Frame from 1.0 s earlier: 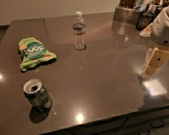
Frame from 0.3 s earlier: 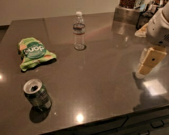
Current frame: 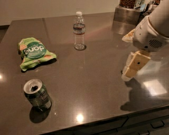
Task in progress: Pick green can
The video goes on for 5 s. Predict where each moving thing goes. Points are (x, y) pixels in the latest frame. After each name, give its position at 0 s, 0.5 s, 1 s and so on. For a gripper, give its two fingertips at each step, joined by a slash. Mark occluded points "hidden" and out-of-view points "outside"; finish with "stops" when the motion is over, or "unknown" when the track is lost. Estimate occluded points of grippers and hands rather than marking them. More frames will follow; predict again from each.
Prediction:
green soda can: (38, 95) (38, 95) (38, 95) (38, 95) (38, 95) (38, 95) (38, 95) (38, 95) (38, 95) (38, 93) (40, 86)
robot gripper: (123, 39)/(124, 80) (109, 44)/(109, 83) (91, 48)/(91, 88) (78, 50)/(79, 93) (75, 51)/(76, 94) (66, 55)/(68, 98) (54, 58)/(56, 102) (46, 63)/(48, 108) (37, 67)/(40, 114) (29, 75)/(30, 105) (29, 72)/(30, 95)

